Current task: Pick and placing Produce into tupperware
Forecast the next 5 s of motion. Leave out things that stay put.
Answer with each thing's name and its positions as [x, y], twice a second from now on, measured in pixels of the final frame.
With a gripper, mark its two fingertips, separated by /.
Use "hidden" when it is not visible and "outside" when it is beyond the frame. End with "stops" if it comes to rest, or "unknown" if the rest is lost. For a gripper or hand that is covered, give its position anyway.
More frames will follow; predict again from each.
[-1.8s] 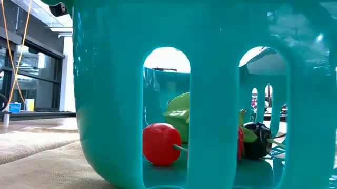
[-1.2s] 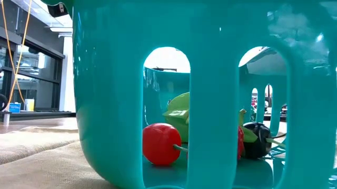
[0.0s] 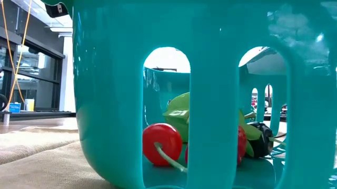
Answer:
left gripper: outside outside outside outside outside outside [87, 33]/[84, 48] [90, 44]/[85, 59] [93, 56]/[86, 69] [98, 70]/[90, 81] [97, 86]/[96, 92]

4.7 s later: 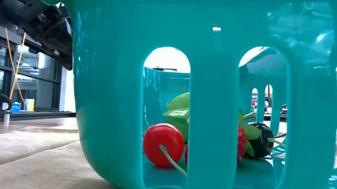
left gripper: [100, 76]/[92, 87] [95, 92]/[99, 95] [90, 108]/[107, 103] [88, 117]/[108, 111] [86, 124]/[108, 119] [85, 130]/[108, 125] [88, 131]/[109, 127] [93, 132]/[111, 128] [94, 132]/[109, 129] [95, 130]/[107, 127] [100, 114]/[111, 112]

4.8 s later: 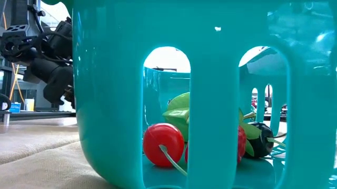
red cherry: [164, 145] [164, 145] [164, 145] [164, 145] [164, 145] [164, 145] [162, 147] [159, 150] [156, 153] stops
left gripper: [96, 127]/[107, 125] [105, 94]/[117, 92] [108, 47]/[120, 45] outside outside outside [161, 33]/[197, 31] [157, 43]/[203, 37] [153, 53]/[208, 42] outside outside

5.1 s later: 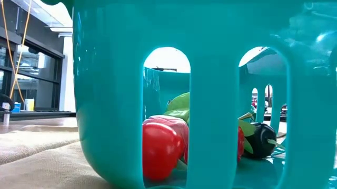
right gripper: outside outside outside [221, 88]/[245, 94] [207, 107]/[233, 112] [200, 118]/[226, 122] [198, 125]/[223, 127] [200, 126]/[220, 128] [199, 117]/[216, 119] [193, 94]/[212, 96] [190, 66]/[210, 68]

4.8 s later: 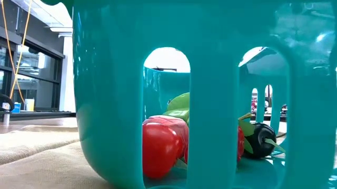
pink toy vegetable: [165, 138] [165, 138] [165, 138] [165, 138] [165, 138] [165, 138] [165, 138] [165, 138] [161, 138] [151, 136] [145, 135]
green bell pepper: hidden hidden hidden hidden hidden hidden [195, 57] [200, 59] [192, 69] [186, 97] [182, 114]
red cherry: [155, 150] [155, 150] [155, 150] [155, 150] [155, 150] [155, 150] [155, 150] [155, 150] [157, 151] [160, 152] [162, 153]
red strawberry: [216, 143] [216, 143] [216, 143] [216, 143] [216, 143] [216, 143] [216, 143] [216, 143] [220, 144] [228, 146] [233, 146]
right gripper: [190, 66]/[210, 68] outside outside outside [174, 13]/[208, 13] [172, 30]/[209, 31] [173, 50]/[215, 51] [175, 53]/[219, 54] [168, 49]/[217, 53] outside outside

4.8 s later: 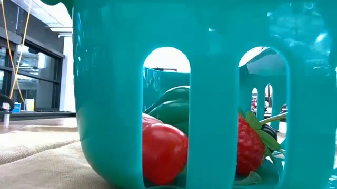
right gripper: outside outside outside outside [180, 56]/[211, 50] [185, 77]/[207, 69] [176, 87]/[153, 81] [166, 105]/[142, 100] [155, 120]/[132, 115] [147, 127]/[125, 124] [144, 128]/[127, 126]

